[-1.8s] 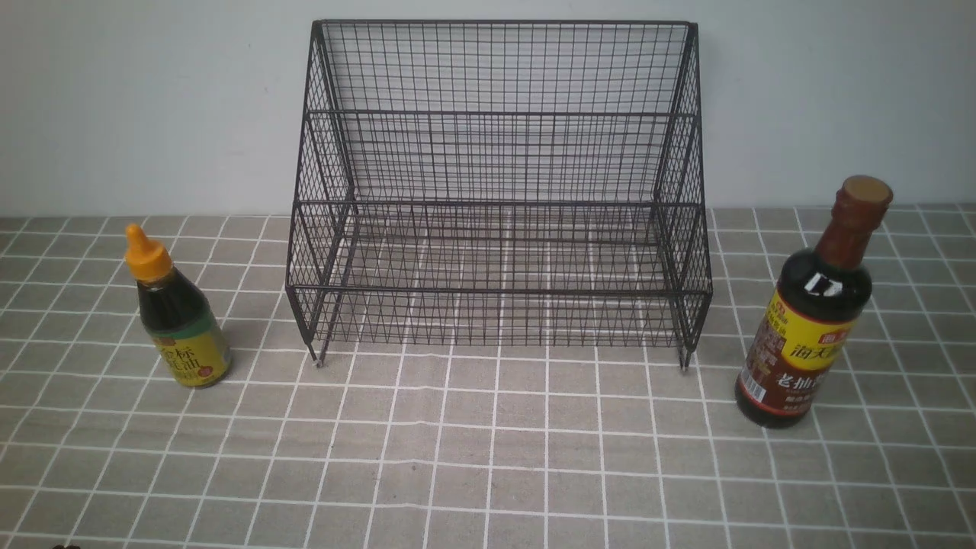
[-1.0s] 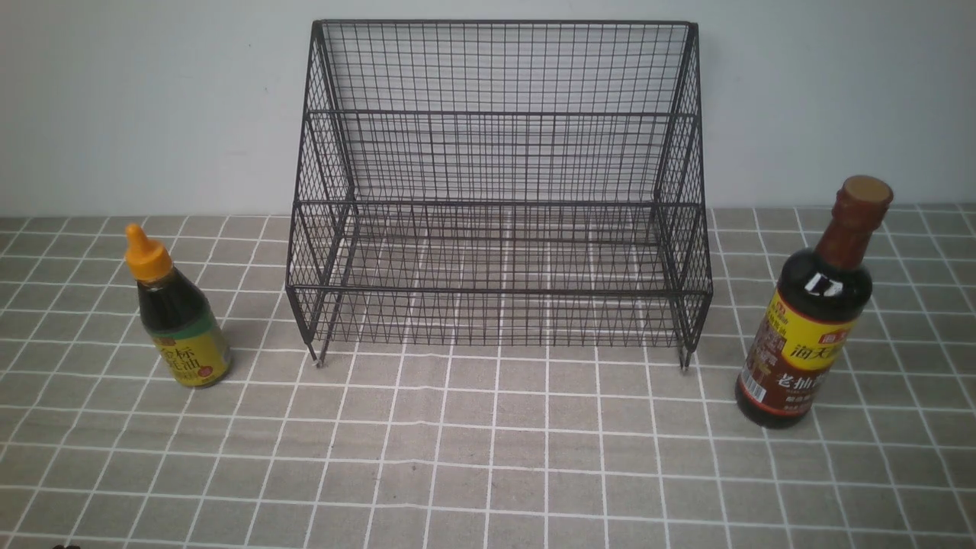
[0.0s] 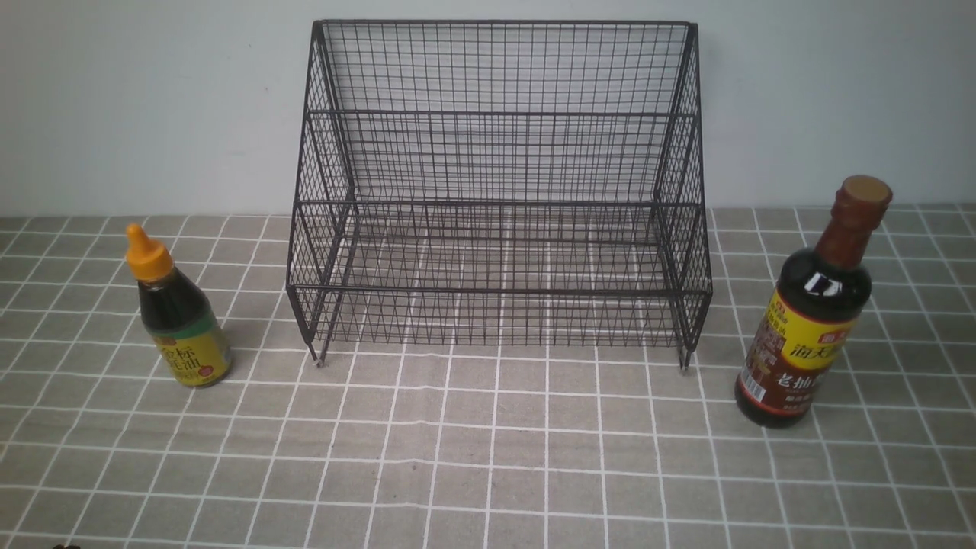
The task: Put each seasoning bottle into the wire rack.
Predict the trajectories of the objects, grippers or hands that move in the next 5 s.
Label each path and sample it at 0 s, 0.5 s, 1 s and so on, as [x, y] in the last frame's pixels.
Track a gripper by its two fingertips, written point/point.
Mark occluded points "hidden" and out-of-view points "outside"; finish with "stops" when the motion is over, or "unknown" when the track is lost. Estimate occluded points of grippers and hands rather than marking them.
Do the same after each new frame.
tall soy sauce bottle with brown cap: [808, 311] [808, 311] [808, 311] [818, 286] [856, 139] [746, 98] [638, 133] [621, 171] [616, 172] stops
robot's right gripper: outside outside [813, 179]/[893, 165] [807, 223]/[840, 216] outside outside [600, 7]/outside [596, 57]/[636, 41] outside outside outside

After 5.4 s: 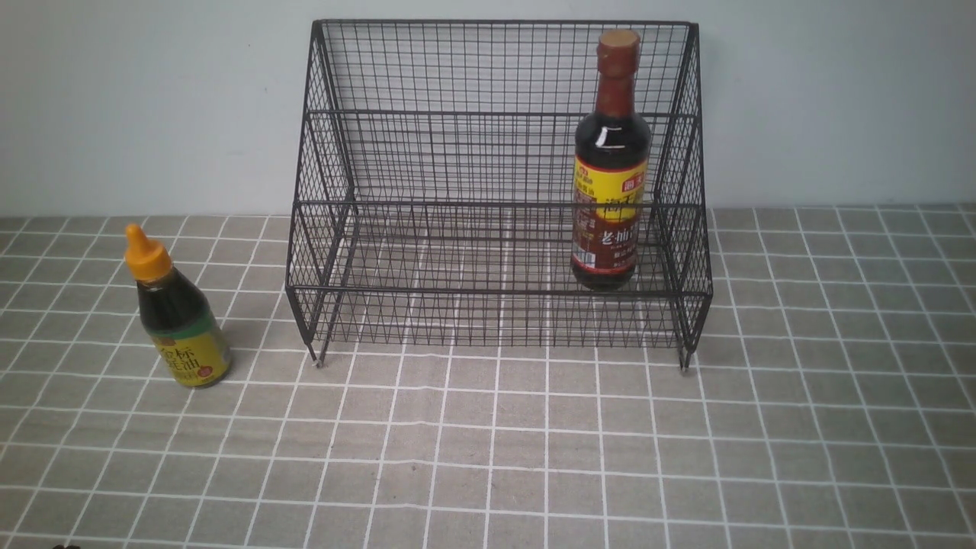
small squeeze bottle with orange cap: [178, 314] [178, 314] [178, 314] [178, 314] [178, 314] [178, 314] [178, 314] [178, 314] [177, 307] [173, 268] [168, 230]
robot's left gripper: outside outside outside outside outside outside outside outside/[12, 124] [54, 140]/[130, 123] [110, 216]/[163, 203] [89, 91]/[130, 88]

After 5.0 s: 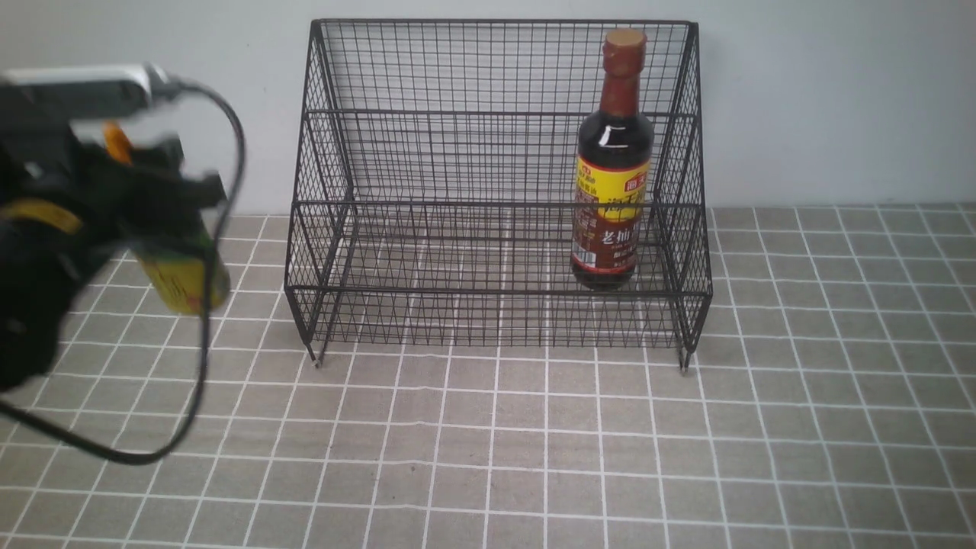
small squeeze bottle with orange cap: [168, 230] [258, 162] [346, 213] [368, 252] [376, 258] stops
robot's left gripper: [89, 91]/[130, 88] outside [328, 62]/[363, 64] [354, 148]/[389, 148] [302, 122]/[358, 131] [49, 3]/[49, 3] outside outside outside stops

